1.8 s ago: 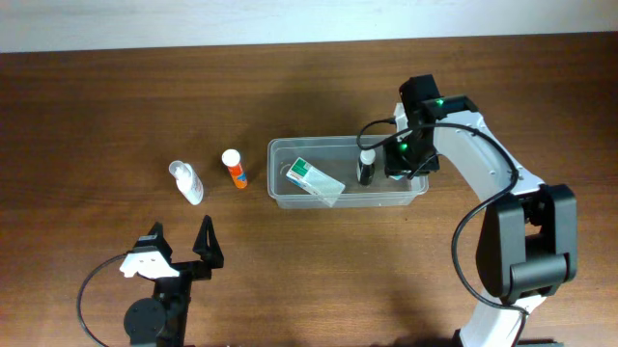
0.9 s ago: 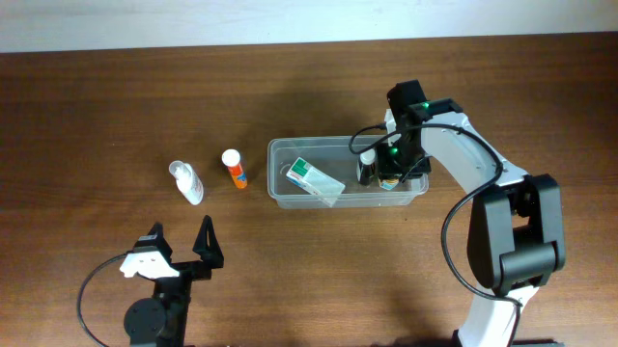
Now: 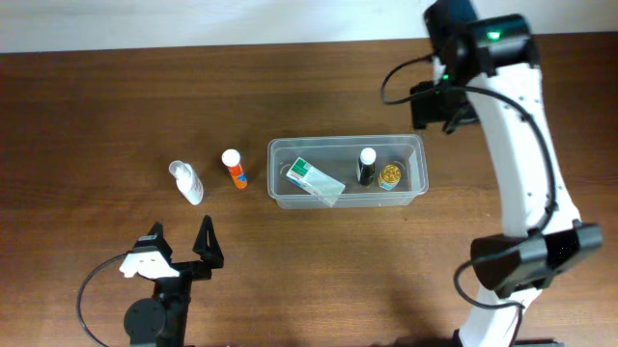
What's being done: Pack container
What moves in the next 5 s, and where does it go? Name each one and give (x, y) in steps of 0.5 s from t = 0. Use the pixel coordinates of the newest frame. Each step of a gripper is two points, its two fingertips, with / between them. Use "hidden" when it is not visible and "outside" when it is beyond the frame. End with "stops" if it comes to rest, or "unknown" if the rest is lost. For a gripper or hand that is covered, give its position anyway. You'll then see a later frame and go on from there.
robot's left gripper: (160, 224)/(206, 218) (160, 224)/(206, 218) (160, 224)/(206, 218) (160, 224)/(206, 218) (158, 221)/(205, 216) (144, 205)/(202, 208) (144, 149)/(201, 158) (156, 158)/(206, 161) (149, 159)/(199, 156) (152, 166)/(200, 162) (161, 177)/(207, 173)
robot's right gripper: (425, 122)/(470, 118) (513, 140)/(578, 154) (573, 162)/outside stops

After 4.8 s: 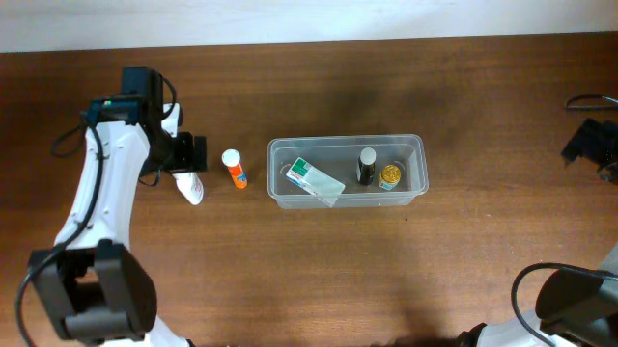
white plastic bottle: (186, 182) (186, 182) (186, 182) (186, 182) (186, 182) (179, 165) (170, 145) (183, 119) (246, 103) (311, 119) (331, 145)
robot's left gripper: (157, 171)/(204, 167) (164, 182)/(209, 177) (173, 181)/(203, 178) (179, 180)/(197, 178) (179, 184)/(197, 182) (181, 186)/(195, 185) (174, 166)/(188, 164) (163, 108)/(179, 106) (253, 107)/(267, 108) (311, 121)/(325, 127) (326, 143)/(339, 148)

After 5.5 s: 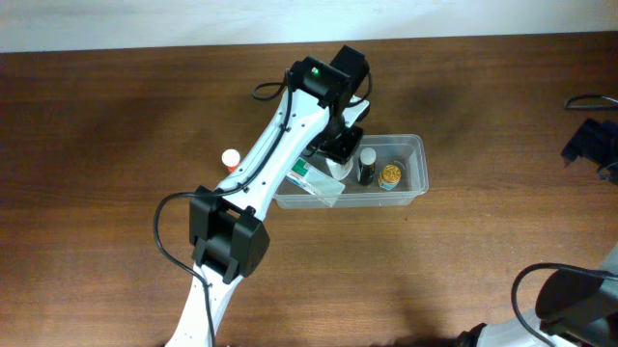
robot's left gripper: (335, 155)/(347, 161) (338, 150)/(350, 156) (338, 157)/(350, 162) (335, 152)/(352, 160) (330, 148)/(358, 160) (302, 109)/(344, 122) (238, 80)/(287, 86) (208, 131)/(259, 136) (211, 156)/(258, 158) (204, 162)/(248, 162) (208, 167)/(247, 167)

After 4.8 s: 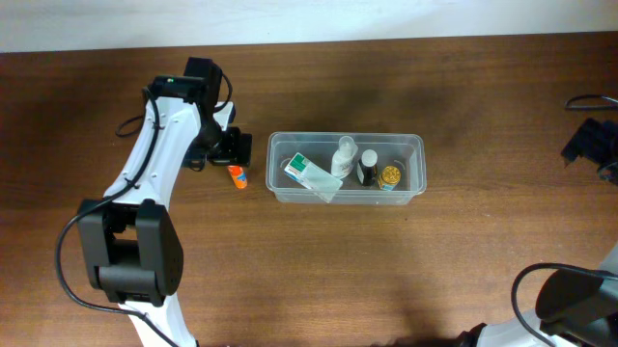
orange tube with white cap: (235, 169) (233, 169) (231, 169) (229, 169) (226, 169) (225, 172) (224, 134) (281, 134) (339, 152) (352, 168) (349, 170)
robot's left gripper: (206, 165)/(247, 165) (209, 172)/(247, 172) (212, 170)/(245, 170) (219, 170)/(239, 169) (222, 170)/(236, 170) (220, 170)/(232, 170) (219, 128)/(232, 128) (278, 130)/(291, 132) (338, 144)/(351, 149) (348, 163)/(360, 169) (347, 173)/(358, 178)

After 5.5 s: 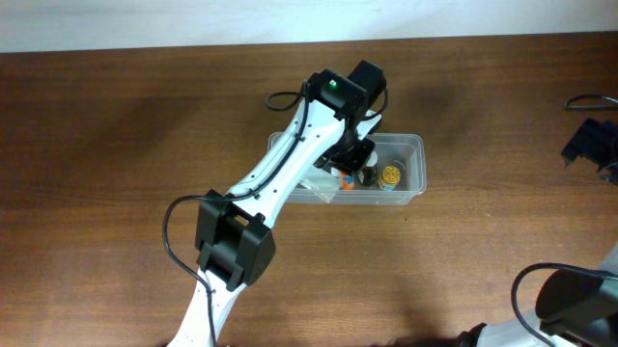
orange tube with white cap: (347, 172) (348, 170) (354, 173) (353, 171) (356, 173) (356, 172) (361, 173) (364, 173) (358, 180) stops
robot's left gripper: (343, 166)/(354, 172) (345, 165)/(356, 170) (350, 167)/(361, 173) (349, 166)/(360, 173) (352, 167)/(362, 175) (355, 167)/(365, 175) (360, 169)/(369, 177) (359, 169)/(369, 177) (356, 178)/(365, 186) (353, 175)/(367, 187) (352, 175)/(366, 188)

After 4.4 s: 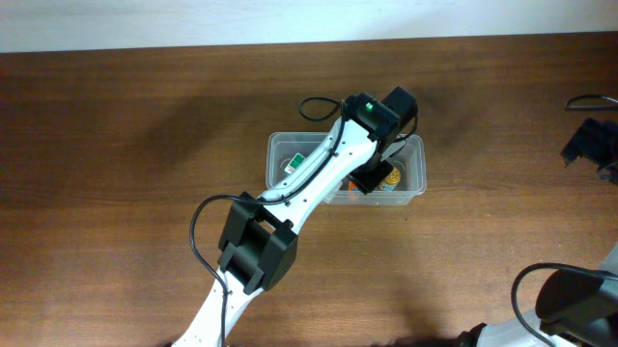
robot's left gripper: (353, 175)/(367, 187) (353, 175)/(367, 188) (359, 152)/(375, 166) (339, 121)/(378, 157) (252, 89)/(311, 120) (174, 154)/(240, 170) (189, 187)/(250, 199) (210, 220)/(262, 223) (218, 223)/(268, 225) (238, 214)/(285, 218) (244, 221)/(288, 235)

